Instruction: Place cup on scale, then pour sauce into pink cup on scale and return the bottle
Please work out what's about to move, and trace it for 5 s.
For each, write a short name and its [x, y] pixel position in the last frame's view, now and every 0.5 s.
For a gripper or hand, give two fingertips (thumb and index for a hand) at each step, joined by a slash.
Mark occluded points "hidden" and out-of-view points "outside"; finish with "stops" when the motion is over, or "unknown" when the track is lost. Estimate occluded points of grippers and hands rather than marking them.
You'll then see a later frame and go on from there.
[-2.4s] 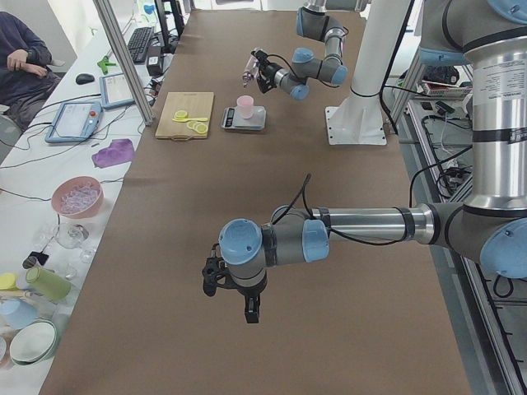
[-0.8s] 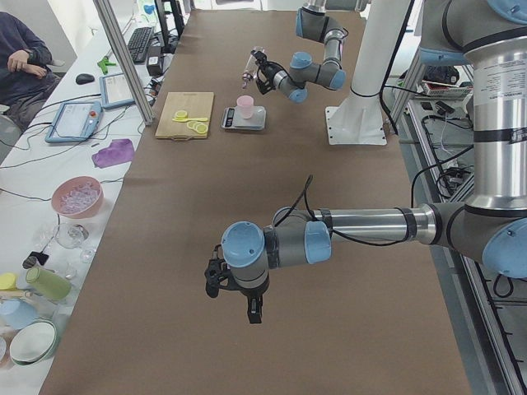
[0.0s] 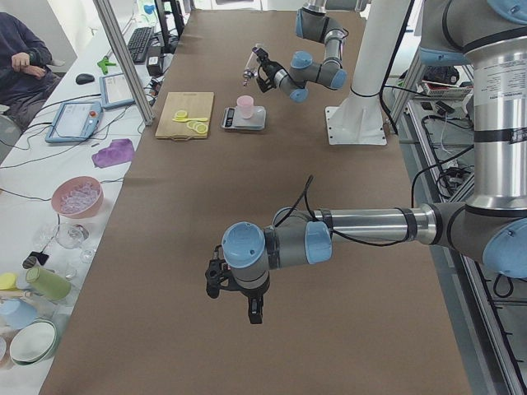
clear glass sauce bottle with metal spout: [253, 63] [253, 62] [253, 61] [253, 61] [253, 61] [252, 60] [252, 60] [251, 60] [250, 60] [249, 57] [246, 49]
right gripper: [260, 53]/[252, 50] [260, 53]/[252, 50] [260, 52]/[252, 49] [260, 52]/[252, 49] [260, 52]/[252, 48] [260, 51]/[252, 48] [260, 51]/[252, 48] [259, 51]/[251, 48] [258, 51]/[251, 47] [256, 50]/[251, 44] [251, 47]/[248, 40]

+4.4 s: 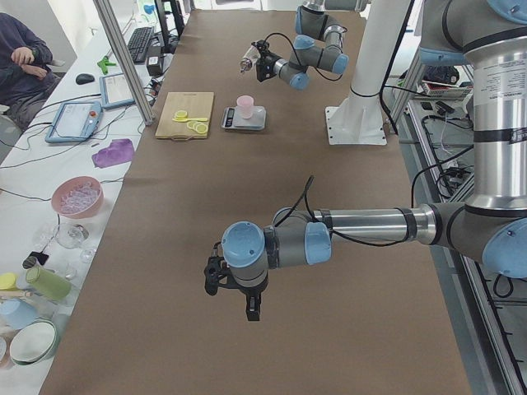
clear glass sauce bottle with metal spout: [249, 58] [247, 49] [244, 41] [240, 39] [236, 38] [236, 42] [238, 47] [239, 51] [241, 50] stops
left gripper: [254, 320]/[253, 315] [251, 319]/[251, 314] [249, 319]/[249, 314] [247, 317]/[247, 312] [244, 315]/[244, 311] stops
right gripper: [257, 50]/[251, 44] [251, 48]/[249, 40] [246, 45]/[246, 36] [242, 47]/[242, 36] [239, 50]/[237, 38] [239, 54]/[237, 44] [239, 59]/[237, 50] [239, 63]/[238, 55] stops
human hand on the left: [31, 55]/[27, 63] [29, 57]/[25, 66] [28, 60]/[23, 69] [28, 58]/[24, 67] [29, 56]/[25, 63] [31, 53]/[27, 60] [33, 50]/[30, 56] [35, 47]/[32, 53] [32, 51]/[28, 58] [28, 55]/[23, 64] [28, 55]/[23, 64]

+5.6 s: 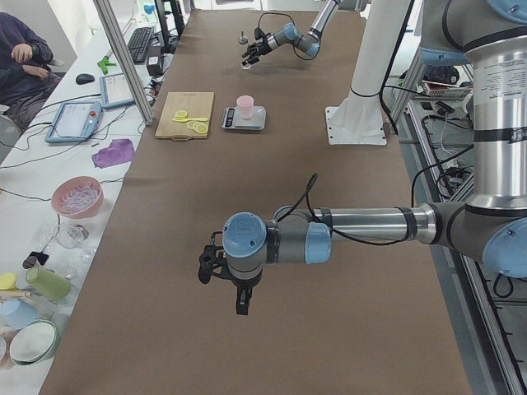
left gripper: [242, 314]/[242, 309] [242, 314]/[242, 309] [242, 314]/[242, 309] [242, 314]/[242, 309] [242, 314]/[242, 309] [242, 314]/[242, 309] [242, 314]/[242, 309] [242, 314]/[242, 309] [241, 311]/[241, 306] [237, 301]/[237, 296] [233, 290]/[233, 285]
right gripper: [243, 64]/[242, 56] [243, 65]/[243, 57] [244, 66]/[243, 58] [244, 67]/[245, 58] [249, 67]/[249, 57] [255, 66]/[254, 56] [261, 61]/[259, 51] [267, 55]/[265, 46] [269, 48]/[266, 39] [258, 35]/[256, 27] [248, 22]/[246, 14]
human hand on the left: [30, 52]/[26, 60] [30, 54]/[26, 61] [33, 51]/[29, 58] [39, 46]/[36, 52] [42, 43]/[39, 49] [44, 41]/[40, 46] [38, 48]/[34, 54] [32, 54]/[28, 62] [27, 59]/[23, 68] [29, 57]/[24, 66] [30, 55]/[25, 64]

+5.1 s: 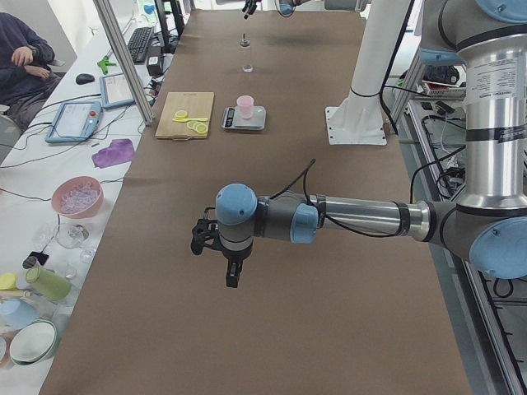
left gripper: [231, 287]/[232, 282] [228, 281]/[229, 276] [227, 278]/[228, 273] [227, 277]/[228, 272] [226, 277]/[227, 272] [225, 276]/[226, 271] [224, 274]/[224, 269] [222, 273]/[223, 268] [223, 273]/[224, 268] [223, 273]/[224, 268] [226, 280]/[227, 275]
human hand on the left: [30, 54]/[26, 63] [31, 51]/[27, 59] [36, 45]/[32, 51] [41, 38]/[37, 44] [35, 35]/[32, 41] [29, 32]/[26, 39] [21, 27]/[22, 34] [16, 23]/[19, 31] [16, 19]/[20, 28] [16, 15]/[20, 26] [19, 22]/[23, 30]
human hand on the right: [45, 71]/[49, 76] [45, 71]/[48, 76] [45, 71]/[48, 76] [45, 69]/[48, 74] [42, 61]/[47, 67] [39, 53]/[45, 60] [38, 46]/[44, 54] [38, 42]/[44, 50] stops

